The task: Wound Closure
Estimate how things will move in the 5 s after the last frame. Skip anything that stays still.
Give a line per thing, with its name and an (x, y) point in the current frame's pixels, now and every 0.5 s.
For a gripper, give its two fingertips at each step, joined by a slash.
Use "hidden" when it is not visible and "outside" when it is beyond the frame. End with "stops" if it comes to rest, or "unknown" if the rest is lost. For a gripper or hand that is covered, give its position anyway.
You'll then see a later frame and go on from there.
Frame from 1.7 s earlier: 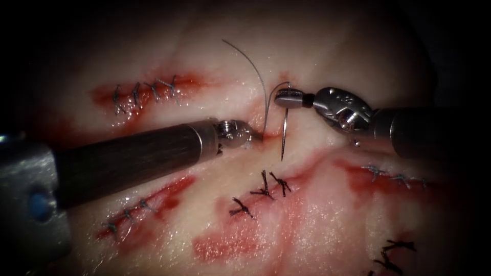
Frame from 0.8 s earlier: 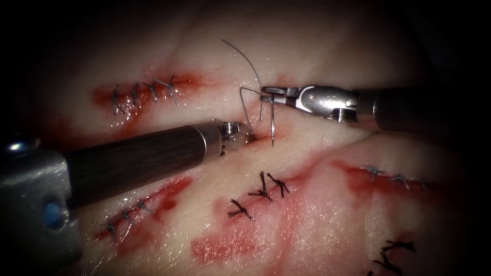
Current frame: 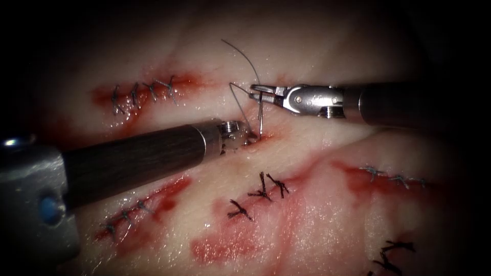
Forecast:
curved suture needle: (260, 117) (259, 118) (257, 121) (257, 126) (258, 128) (259, 130) (260, 127) (260, 127) (259, 129) (258, 133) (257, 137)
left gripper: (258, 136)/(252, 144) (256, 136)/(250, 144) (255, 137)/(249, 146) (254, 138)/(250, 147) (255, 146)/(252, 155) (259, 166)/(258, 172) (263, 170)/(262, 176) (259, 168)/(258, 173) (255, 167)/(255, 172) (252, 166)/(251, 172) (248, 166)/(247, 171)
right gripper: (251, 87)/(249, 96) (249, 88)/(246, 96) (247, 92)/(244, 101) (248, 99)/(246, 108) (246, 102)/(245, 112) (246, 103)/(245, 113) (248, 98)/(245, 107) (250, 96)/(248, 106) (250, 100)/(248, 108) (250, 106)/(248, 114) (249, 112)/(247, 120)

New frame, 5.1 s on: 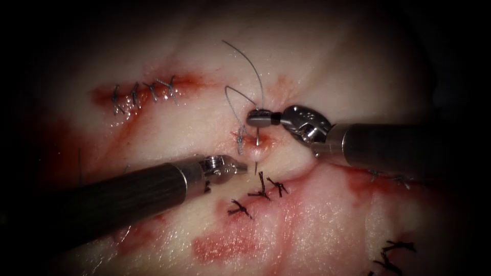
curved suture needle: (257, 138) (259, 131) (261, 128) (262, 127) (263, 128) (260, 151) (255, 174) (247, 181) (241, 188) (230, 194) (218, 190)
gray suture thread: (246, 93) (246, 89) (245, 87) (245, 87) (245, 91) (249, 99) (253, 104) (256, 102) (258, 102) (258, 106) (255, 123)
left gripper: (247, 166)/(246, 171) (245, 154)/(245, 159) (251, 148)/(250, 158) (262, 147)/(260, 163) (268, 146)/(267, 157) (264, 171)/(262, 179) (252, 198)/(249, 207) (240, 210)/(237, 220) (232, 221)/(229, 232) (226, 224)/(222, 236) (216, 222)/(213, 233)
right gripper: (249, 113)/(247, 121) (263, 104)/(262, 115) (278, 97)/(277, 108) (288, 95)/(287, 105) (284, 99)/(284, 109) (287, 102)/(287, 112) (282, 110)/(282, 124) (265, 124)/(268, 149) (257, 129)/(259, 159) (251, 142)/(252, 153) (247, 165)/(246, 171)

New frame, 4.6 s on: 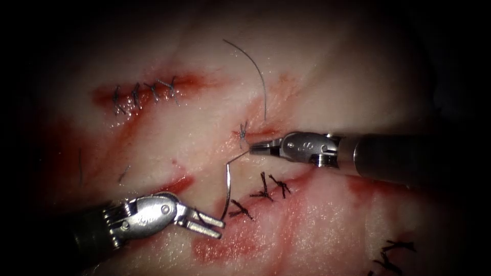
curved suture needle: (227, 195) (216, 189) (206, 187) (193, 176) (174, 149) (175, 151) (176, 153) (176, 155) (177, 154) (174, 160) (172, 203)
gray suture thread: (258, 107) (254, 127) (247, 145) (241, 145) (231, 120) (231, 121) (232, 121) (233, 122) (236, 119) (237, 118) (230, 124)
left gripper: (225, 225)/(221, 236) (214, 221)/(211, 232) (204, 219)/(200, 231) (193, 209)/(190, 220) (180, 193)/(179, 205) (183, 198)/(181, 209) (183, 199)/(181, 211) (183, 201)/(181, 212) (184, 198)/(182, 209) (174, 186)/(172, 204) (129, 153)/(125, 200)
right gripper: (250, 146)/(250, 151) (246, 170)/(245, 176) (234, 188)/(235, 194) (229, 178)/(236, 212) (279, 101)/(273, 126) (269, 83)/(259, 98) (266, 84)/(260, 94) (262, 85)/(261, 90) (263, 83)/(261, 92) (269, 76)/(265, 99) (277, 78)/(272, 101)

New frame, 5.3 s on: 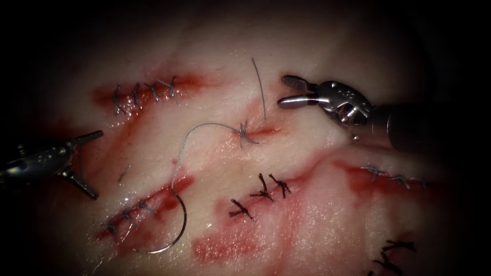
curved suture needle: (170, 229) (170, 229) (170, 229) (170, 226) (168, 207) (166, 188) (180, 167) (195, 148) (202, 152) (204, 162) hidden
gray suture thread: (226, 128) (226, 128) (226, 128) (226, 128) (229, 126) (233, 124) (243, 117) (255, 110) (254, 112) stops
left gripper: (103, 133)/(97, 197) (148, 128)/(158, 173) (164, 136)/(176, 173) (178, 153)/(179, 182) (181, 145)/(182, 164) (185, 137)/(185, 146) (207, 123)/(208, 129) (235, 109)/(235, 113) (239, 118)/(239, 122) (243, 133)/(244, 137) (239, 115)/(239, 121)
right gripper: (282, 79)/(277, 103) (282, 81)/(278, 106) (282, 83)/(278, 107) (281, 85)/(277, 108) (276, 90)/(274, 105) (272, 95)/(271, 102) (251, 101)/(250, 107) (231, 108)/(230, 114) (232, 103)/(230, 115) (239, 101)/(234, 123) (235, 111)/(232, 127)

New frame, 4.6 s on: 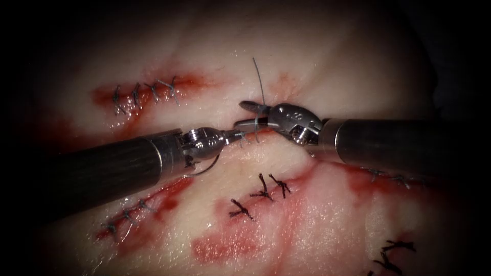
curved suture needle: (203, 161) hidden hidden (193, 100) (190, 103) (190, 102) (187, 104) (188, 109) (190, 113) (191, 125) (190, 129)
gray suture thread: (255, 117) (254, 115) (255, 116) (259, 118) (261, 119) (262, 120) (262, 123) (262, 125) stops
left gripper: (243, 133)/(244, 137) (238, 111)/(238, 116) (244, 101)/(244, 107) (254, 106)/(253, 113) (253, 111)/(253, 117) (250, 115)/(250, 121) (247, 118)/(248, 124) (249, 123)/(249, 129) (250, 129)/(251, 134) (251, 131)/(253, 136) (254, 131)/(256, 136)
right gripper: (239, 103)/(234, 124) (234, 112)/(232, 127) (232, 125)/(232, 138) (235, 130)/(235, 143) (239, 128)/(239, 141) (242, 125)/(243, 138) (247, 119)/(248, 136) (249, 114)/(249, 132) (248, 112)/(248, 129) (255, 109)/(248, 119) (264, 109)/(247, 122)

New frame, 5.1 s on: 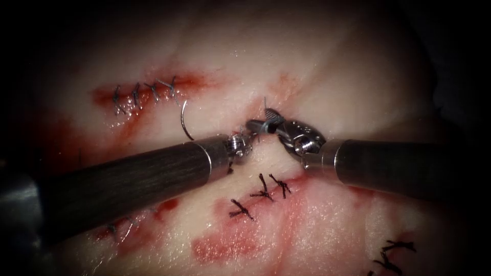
curved suture needle: (190, 129) (191, 130) (191, 131) (182, 134) hidden hidden hidden hidden hidden hidden hidden
gray suture thread: (262, 127) (263, 123) (265, 120) (265, 121) (265, 122) (263, 118) (265, 111) (262, 96) (265, 99) stops
left gripper: (255, 131)/(256, 136) (257, 126)/(259, 131) (258, 123)/(261, 127) (250, 118)/(253, 123) (250, 102)/(252, 107) (250, 73)/(252, 77) (259, 50)/(260, 55) (263, 19)/(265, 25) (275, 19)/(276, 25) (277, 21)/(277, 28) (267, 25)/(268, 31)
right gripper: (266, 110)/(246, 123) (268, 104)/(248, 118) (265, 100)/(252, 109) (260, 103)/(257, 107) (260, 115)/(257, 119) (260, 130)/(257, 135) (252, 146)/(249, 150) (243, 156)/(239, 162) (243, 167)/(240, 173) (238, 171)/(235, 177) (238, 174)/(234, 180)

